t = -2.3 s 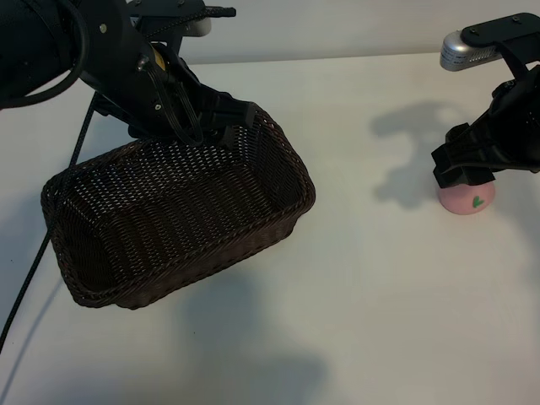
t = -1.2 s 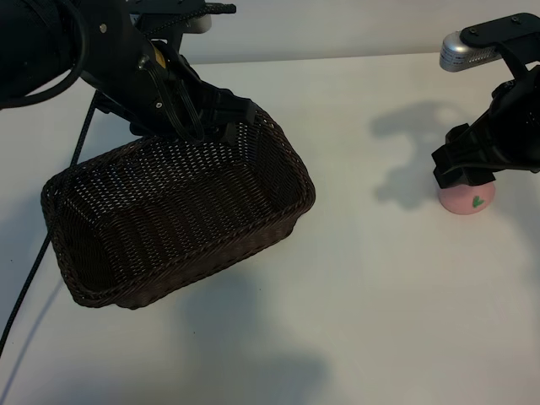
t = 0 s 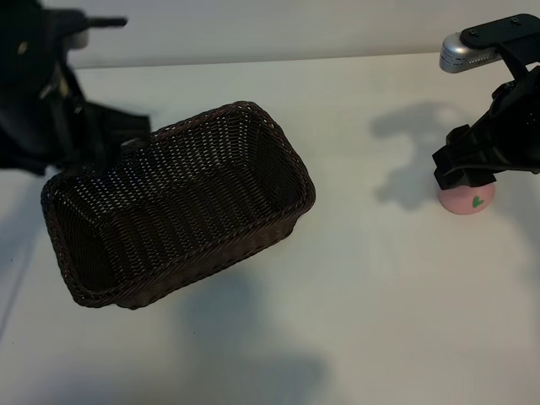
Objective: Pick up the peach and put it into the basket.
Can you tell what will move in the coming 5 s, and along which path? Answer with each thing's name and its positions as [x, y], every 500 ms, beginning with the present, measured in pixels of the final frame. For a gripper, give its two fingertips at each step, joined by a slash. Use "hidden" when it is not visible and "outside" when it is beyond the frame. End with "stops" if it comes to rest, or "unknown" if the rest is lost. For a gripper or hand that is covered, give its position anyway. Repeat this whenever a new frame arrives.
dark brown wicker basket: [178, 204] [178, 204] [178, 204] [178, 204] [178, 204] [181, 208] [185, 223] [194, 223] [211, 191] [218, 158] [248, 159]
robot's left gripper: [49, 169]/[105, 167] [22, 244]/[73, 230] [19, 244]/[65, 224] [50, 247]/[92, 229] [69, 254]/[109, 238] [75, 258]/[109, 245] [78, 253]/[104, 243] [85, 228]/[106, 219] [108, 187]/[124, 175] [114, 146]/[130, 135] [163, 150]/[179, 142]

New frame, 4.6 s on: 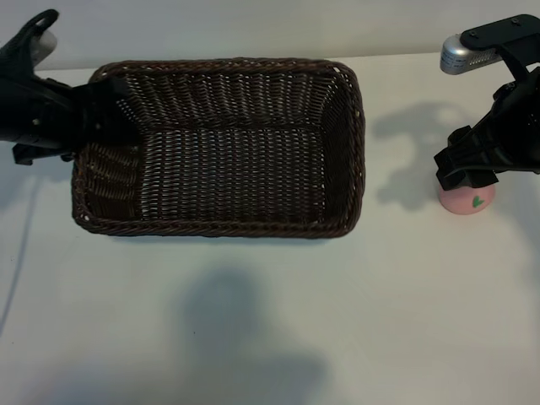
dark brown wicker basket: [219, 149] [259, 163] [265, 162] [265, 174] [267, 175] stops
robot's left gripper: [120, 142]/[136, 132] [173, 150]/[190, 142] [169, 153]/[186, 143] [173, 170]/[189, 160] [173, 173]/[188, 163] [173, 174]/[189, 163] [148, 173]/[186, 153] [73, 151]/[121, 145] outside outside outside

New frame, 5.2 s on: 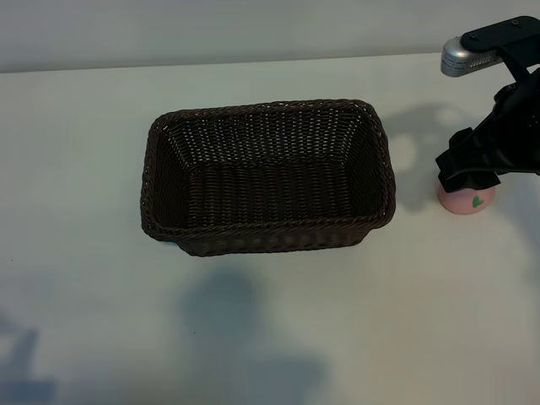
pink peach with green leaf: [466, 192] [466, 192] [466, 192] [466, 192] [466, 192] [466, 192] [466, 192] [464, 193] [461, 195] [461, 192] [480, 154]
robot's right gripper: [448, 182]/[490, 168] [447, 178]/[490, 165] [450, 161]/[493, 148] [451, 159]/[494, 146] [451, 159]/[494, 146] [452, 157]/[496, 143] [454, 142]/[498, 129] [459, 172]/[502, 165] [451, 195]/[492, 190] [464, 198]/[472, 197] [481, 155]/[484, 155]

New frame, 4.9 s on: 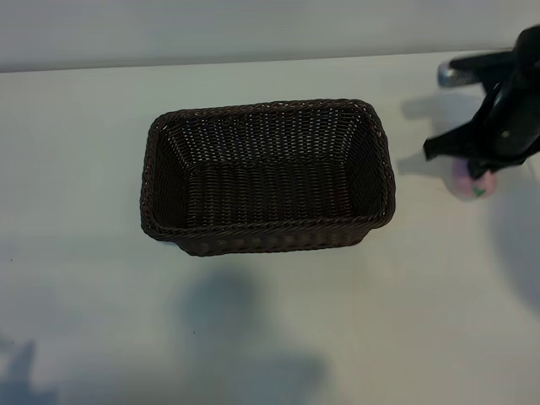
pink peach with green leaf: [473, 175] [489, 107] [422, 101] [348, 126] [319, 149] [310, 164] [306, 175] [292, 175] stops
robot's right gripper: [472, 175]/[475, 175] [507, 86]/[510, 86] [422, 100]/[426, 99] [343, 136]/[345, 135] [317, 147]/[320, 146] [307, 155]/[315, 152] [297, 162]/[327, 151] [317, 150]/[350, 141] [443, 83]/[480, 77] [528, 75]/outside outside

